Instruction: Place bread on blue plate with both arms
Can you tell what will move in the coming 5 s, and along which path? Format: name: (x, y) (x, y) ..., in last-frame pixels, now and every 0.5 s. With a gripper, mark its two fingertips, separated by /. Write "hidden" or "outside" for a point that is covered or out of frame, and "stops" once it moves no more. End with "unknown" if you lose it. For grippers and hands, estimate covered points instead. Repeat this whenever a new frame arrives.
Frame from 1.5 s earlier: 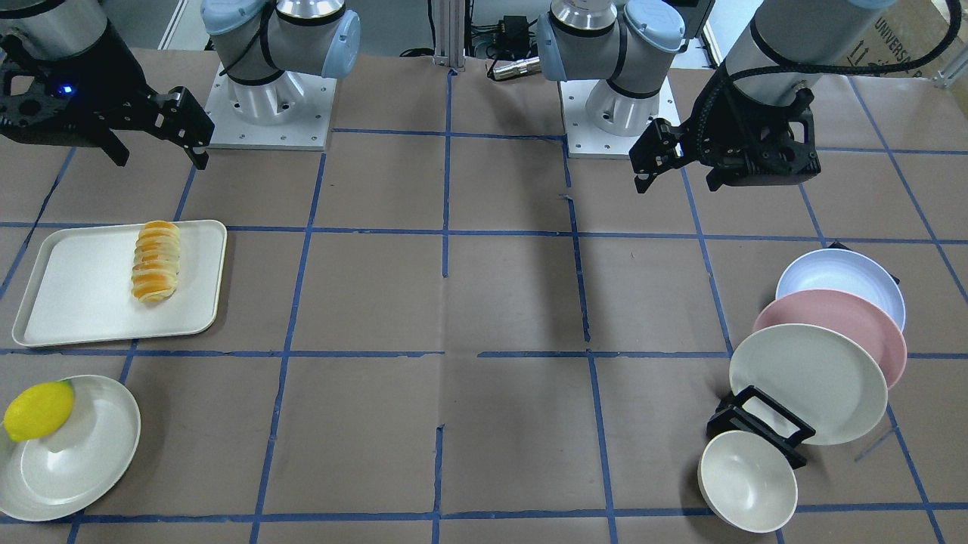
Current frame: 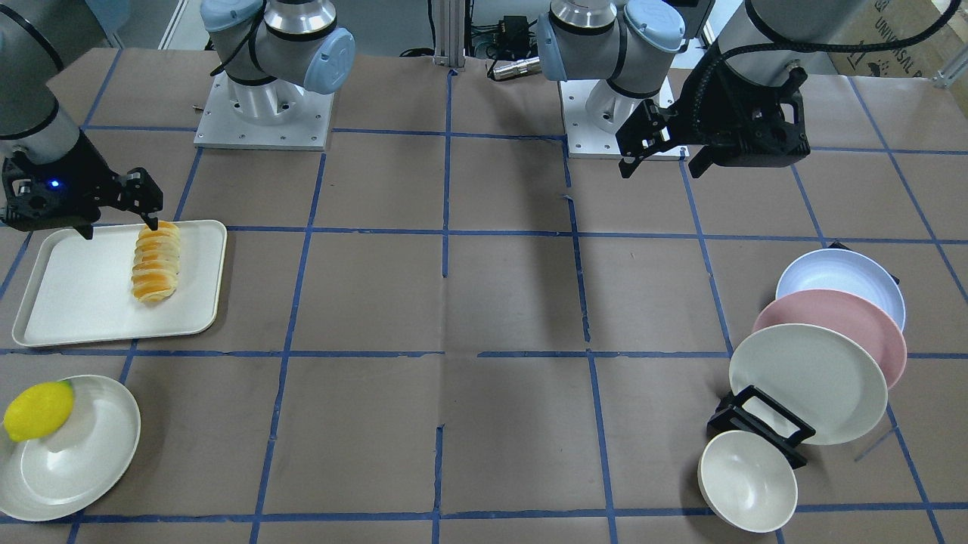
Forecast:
robot's left gripper: (688, 173)/(625, 173) (686, 167)/(624, 169) (737, 174)/(669, 169) (762, 175)/(694, 165) (824, 175)/(756, 156) (874, 181)/(812, 157) (918, 197)/(858, 170) (944, 256)/(888, 225) (957, 328)/(905, 294) (932, 368)/(886, 333) (914, 368)/(873, 334)
robot's right gripper: (154, 226)/(93, 234) (158, 245)/(102, 252) (162, 253)/(114, 258) (174, 253)/(129, 258) (171, 264)/(127, 268) (177, 265)/(133, 268) (176, 262)/(131, 265) (180, 251)/(136, 253) (175, 255)/(132, 256) (176, 263)/(134, 264) (178, 264)/(138, 265)

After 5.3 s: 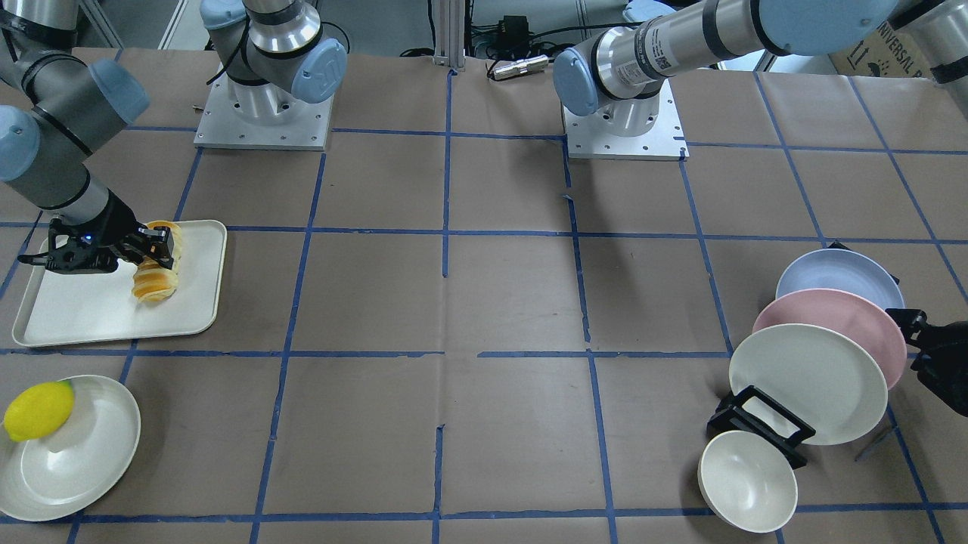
striped bread roll: (156, 260) (150, 259) (145, 257) (171, 246) (207, 232) (244, 218) (243, 212) (241, 207) (273, 212) (280, 215) (284, 218)
blue plate: (841, 295) (847, 293) (853, 291) (856, 263) (857, 226) (859, 190) (698, 251) (532, 314) (441, 309) (430, 314) (430, 320)
robot's left gripper: (912, 362)/(872, 328) (907, 355)/(870, 323) (895, 350)/(867, 325) (894, 336)/(888, 331) (922, 291)/(920, 289) (922, 225)/(920, 223) (777, 271)/(775, 269) (605, 315)/(603, 314) (506, 301)/(503, 301) (504, 305)/(487, 302) (612, 314)/(556, 304)
robot's right gripper: (171, 266)/(148, 266) (161, 267)/(155, 267) (152, 263)/(146, 263) (157, 245)/(150, 246) (212, 219)/(205, 219) (251, 211)/(244, 211) (260, 204)/(253, 204) (249, 197)/(242, 196) (279, 197)/(271, 197) (286, 200)/(278, 199) (286, 201)/(279, 201)

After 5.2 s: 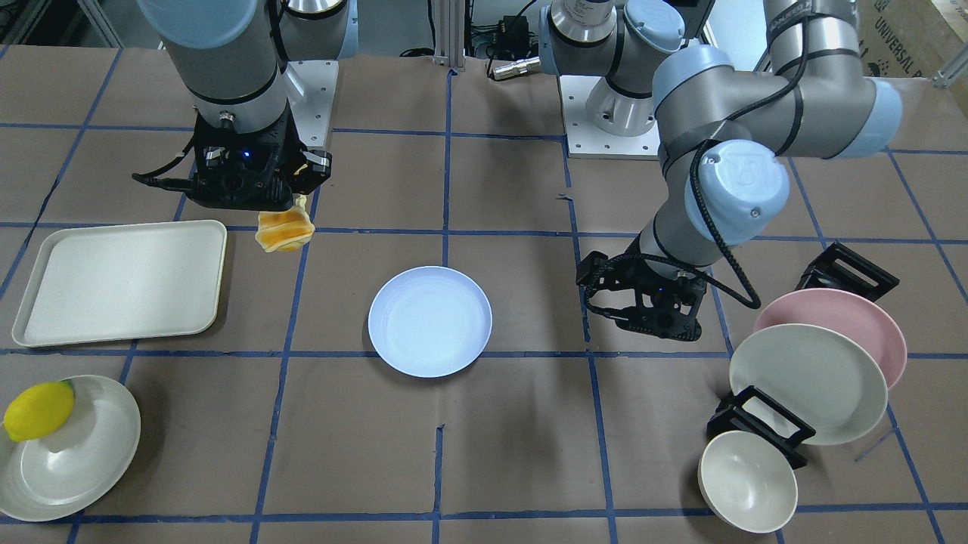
striped bread roll: (286, 219) (378, 268) (402, 290) (416, 308) (430, 325) (435, 325) stops
robot's left gripper: (651, 301)/(591, 290) (714, 230)/(643, 219) (721, 200)/(648, 189) (726, 200)/(654, 188) (734, 199)/(663, 186) (724, 192)/(655, 185) (711, 187)/(645, 182) stops
robot's right gripper: (292, 203)/(284, 203) (375, 248)/(368, 248) (424, 295)/(417, 296) (427, 314)/(420, 316) (428, 316)/(422, 317) (451, 308)/(413, 317) (451, 299)/(396, 311) (394, 295)/(326, 302) (274, 284)/(190, 284) (243, 207)/(161, 204) (258, 174)/(179, 171)

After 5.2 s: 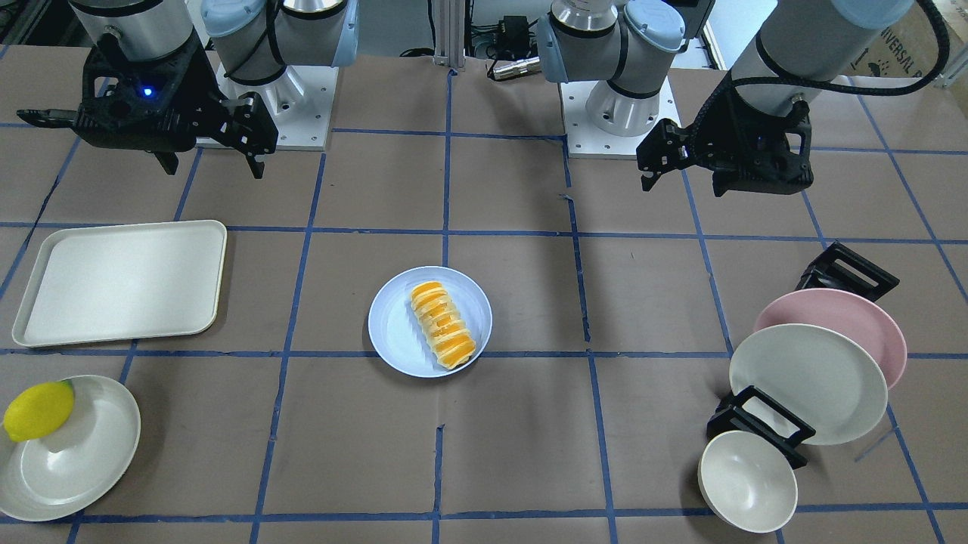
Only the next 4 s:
robot's left gripper: (712, 191)/(646, 186) (705, 196)/(641, 190) (679, 229)/(616, 220) (678, 212)/(612, 202) (685, 186)/(617, 177) (708, 193)/(639, 185) (718, 197)/(650, 190) stops
robot's right gripper: (257, 173)/(178, 169) (256, 173)/(177, 169) (258, 173)/(180, 169) (259, 173)/(181, 169) (260, 173)/(182, 169) (260, 174)/(183, 170) (260, 174)/(183, 170) (294, 186)/(224, 187) (389, 238)/(328, 251)

